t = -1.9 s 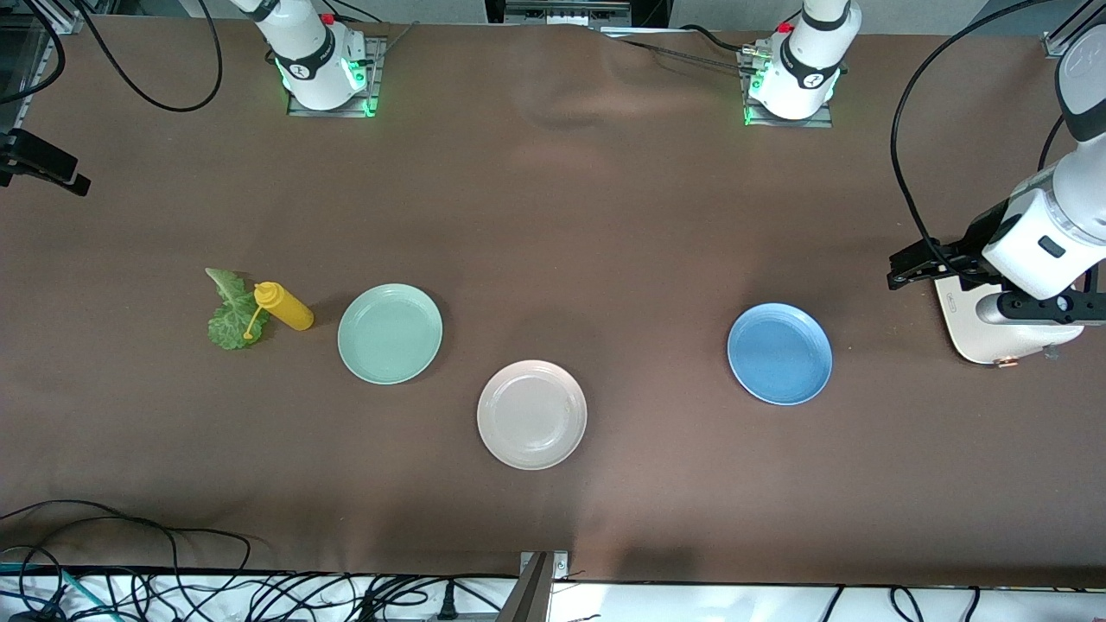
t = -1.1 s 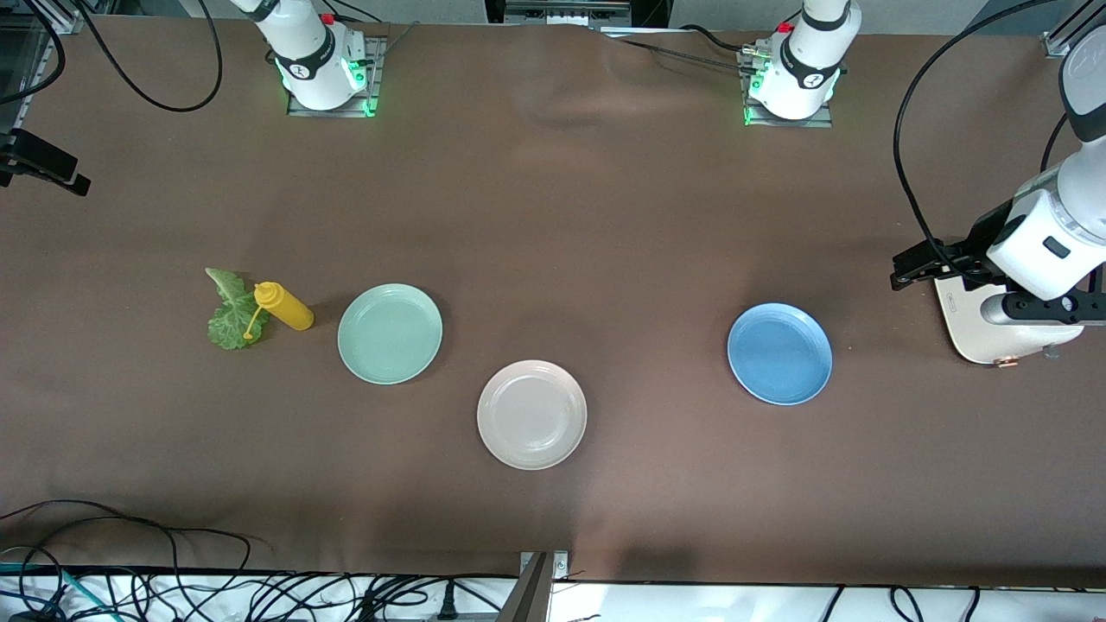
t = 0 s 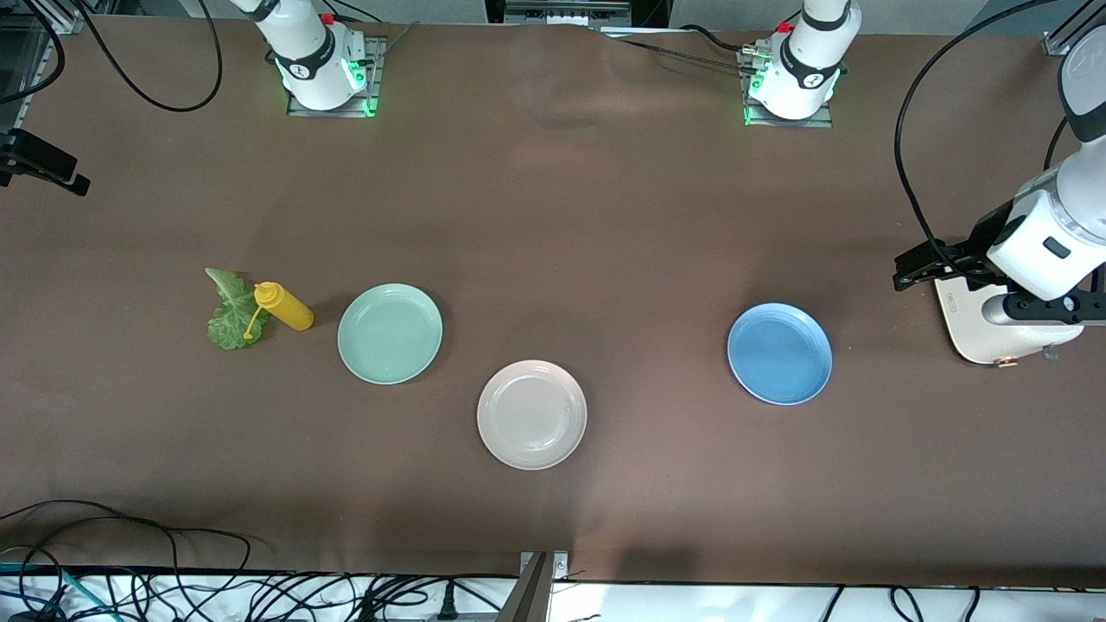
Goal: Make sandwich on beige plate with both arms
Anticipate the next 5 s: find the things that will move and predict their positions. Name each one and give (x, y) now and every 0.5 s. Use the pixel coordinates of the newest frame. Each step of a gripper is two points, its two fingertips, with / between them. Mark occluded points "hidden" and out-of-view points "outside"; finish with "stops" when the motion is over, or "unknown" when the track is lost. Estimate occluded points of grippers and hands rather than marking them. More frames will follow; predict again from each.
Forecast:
robot's left gripper: (898, 283)/(965, 283) (910, 285)/(977, 283) (964, 286)/(1029, 277) (1022, 278)/(1087, 268) (1020, 277)/(1080, 268) (1017, 272)/(1073, 262) (1009, 262)/(1064, 253) (1008, 259)/(1063, 250) (1002, 257)/(1055, 248) (1019, 243)/(1039, 239) (1031, 238)/(1039, 237)

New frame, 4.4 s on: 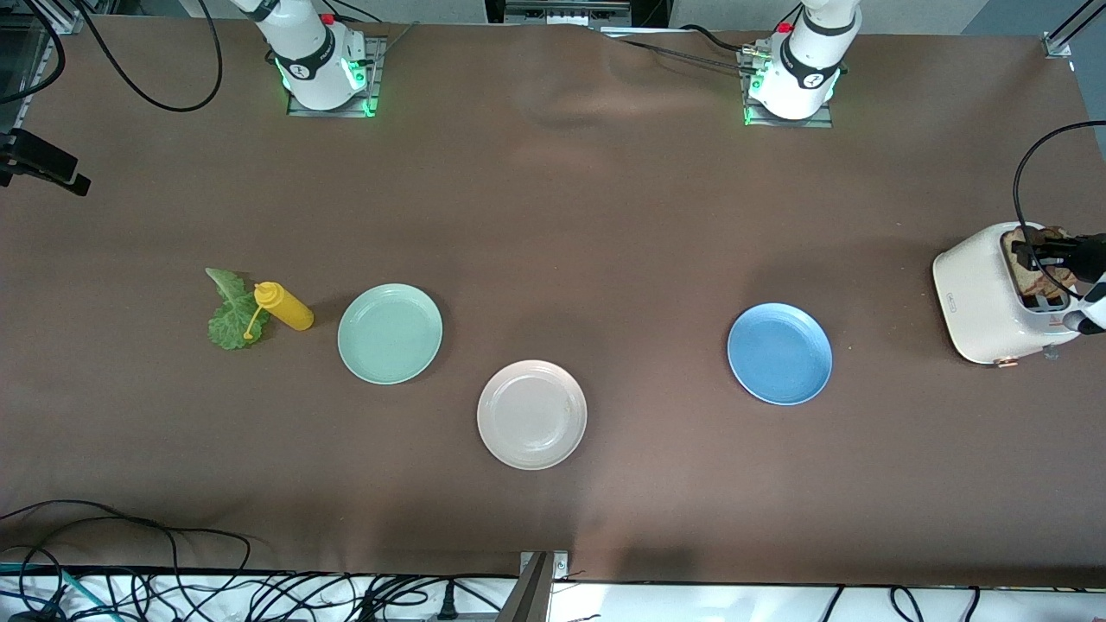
bread slice: (1028, 263) (1031, 261) (1044, 256) (1029, 254) (925, 268) (775, 297) (655, 341) (584, 376) (527, 405) (524, 414) (522, 423)
robot's left gripper: (1014, 246)/(1040, 241) (1030, 239)/(1037, 238) (1069, 222)/(1075, 221) (1067, 212)/(1074, 212) (940, 228)/(945, 227) (779, 261)/(783, 259) (647, 312)/(651, 309) (558, 344)/(561, 342) (510, 375)/(512, 372) (506, 387)/(508, 384) (506, 396)/(508, 393)

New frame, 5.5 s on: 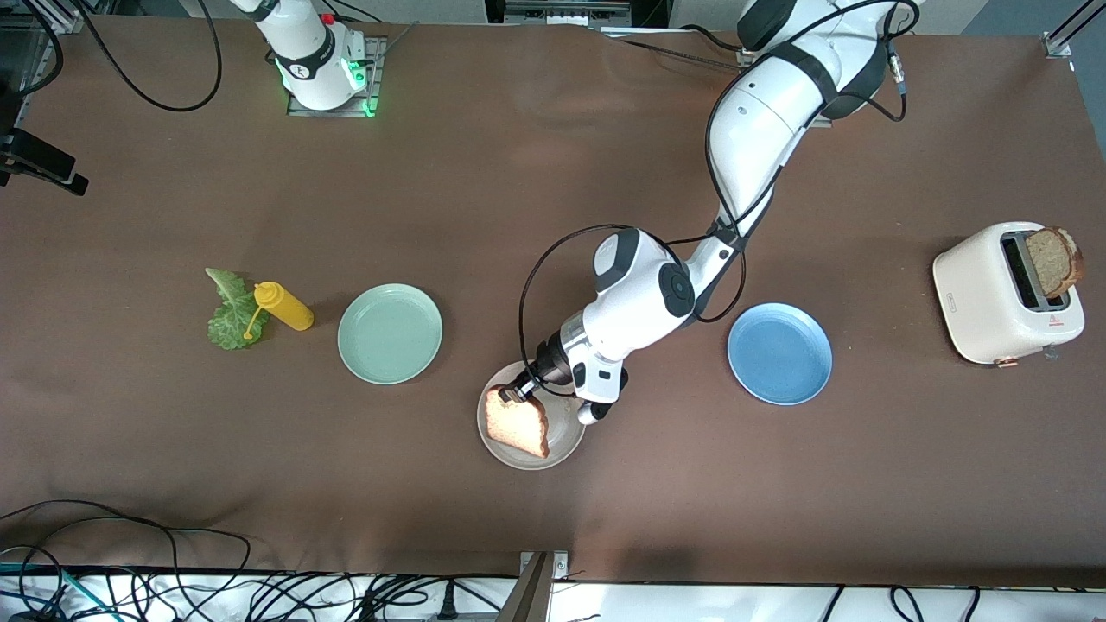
robot's left gripper: (500, 395)/(502, 392) (510, 402)/(512, 399) (499, 392)/(505, 385) (503, 381)/(529, 354) (550, 365)/(585, 337) (669, 369)/(712, 340) (827, 333)/(878, 311) (906, 318)/(963, 298) (918, 315)/(975, 296) (947, 293)/(1010, 278) (941, 275)/(1004, 262)
robot's right gripper: (9, 178)/(81, 188) (9, 178)/(81, 188) (9, 178)/(81, 188) (9, 178)/(81, 188) (9, 178)/(81, 188) (9, 178)/(81, 188) (10, 178)/(82, 188) (17, 182)/(90, 188) (63, 216)/(132, 217) (64, 256)/(129, 251) (122, 296)/(179, 289)

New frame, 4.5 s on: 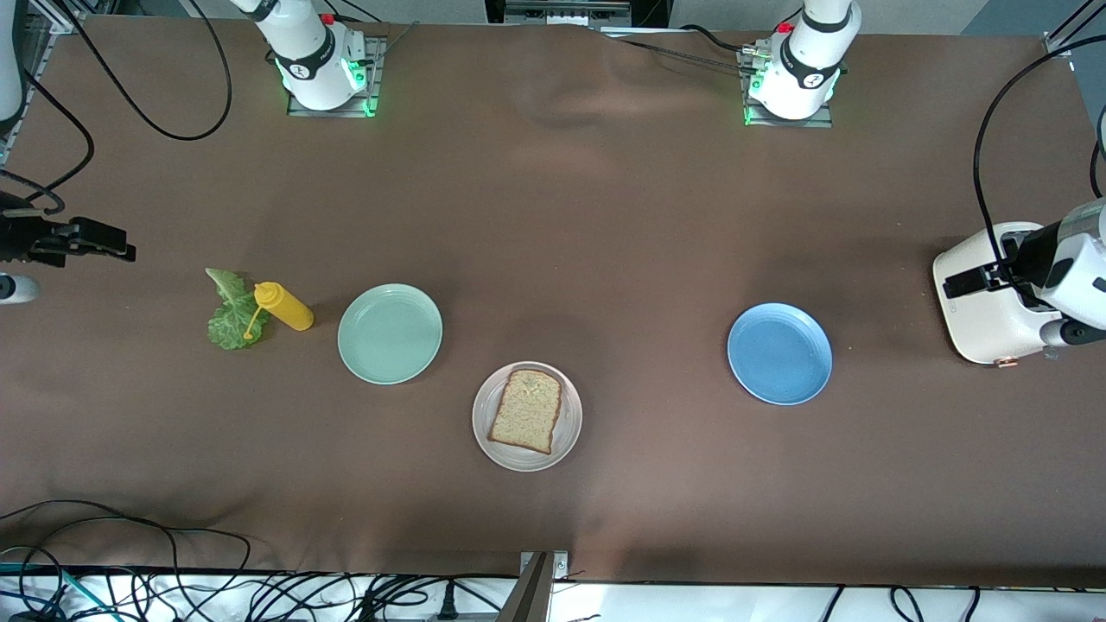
green lettuce leaf: (235, 313) (235, 313) (235, 313) (235, 313) (235, 313) (235, 318) (202, 319) (188, 321) (234, 327) (310, 340) (438, 365)
robot's left gripper: (948, 291)/(1010, 277) (941, 275)/(1005, 262) (934, 274)/(998, 262) stops
robot's right gripper: (65, 258)/(130, 253) (127, 297)/(183, 290) (169, 298)/(219, 285) (183, 297)/(229, 283) (199, 299)/(239, 287) (217, 296)/(228, 293) (209, 296)/(210, 295) (150, 280)/(152, 280) (176, 278)/(178, 277) (305, 307)/(307, 306) (446, 327)/(448, 326)

